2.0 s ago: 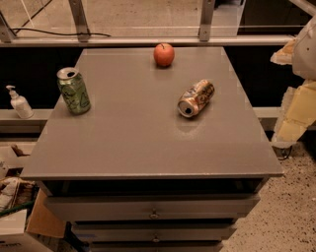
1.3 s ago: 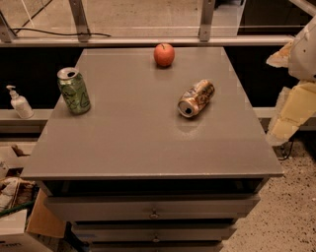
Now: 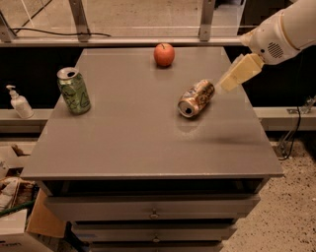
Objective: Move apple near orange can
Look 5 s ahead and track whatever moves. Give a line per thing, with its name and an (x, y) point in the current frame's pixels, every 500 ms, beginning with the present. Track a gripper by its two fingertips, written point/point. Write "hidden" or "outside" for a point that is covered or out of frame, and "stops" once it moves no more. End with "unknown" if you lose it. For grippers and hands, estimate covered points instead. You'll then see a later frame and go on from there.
robot gripper: (219, 90)/(241, 39) (195, 75)/(222, 34) (192, 74)/(220, 34) (179, 71)/(209, 36) (169, 68)/(198, 37) (162, 66)/(188, 38) (158, 66)/(182, 40) (153, 66)/(175, 43) (153, 65)/(170, 44) (155, 62)/(167, 46) (157, 59)/(164, 47)

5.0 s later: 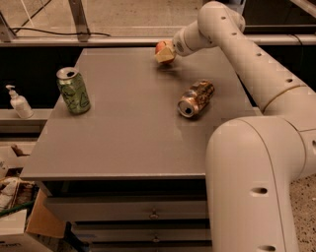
red apple: (165, 53) (175, 50) (189, 49) (206, 50) (224, 51) (225, 52) (230, 53) (237, 61) (236, 77) (234, 90) (226, 99)
robot gripper: (157, 59)/(164, 47) (166, 56)/(173, 45) (179, 56)/(187, 43) (197, 58)/(204, 44) (214, 60)/(222, 45) (215, 60)/(223, 46) (219, 62)/(227, 46) (227, 72)/(234, 55) (227, 89)/(234, 70) (225, 103)/(231, 83) (218, 112)/(224, 91)

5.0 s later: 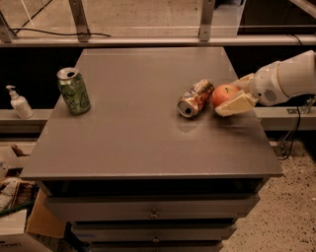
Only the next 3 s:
robot gripper: (218, 112)/(224, 91) (216, 114)/(222, 93) (215, 116)/(222, 94) (215, 118)/(224, 94) (214, 123)/(230, 89) (225, 119)/(246, 80) (236, 115)/(262, 71)

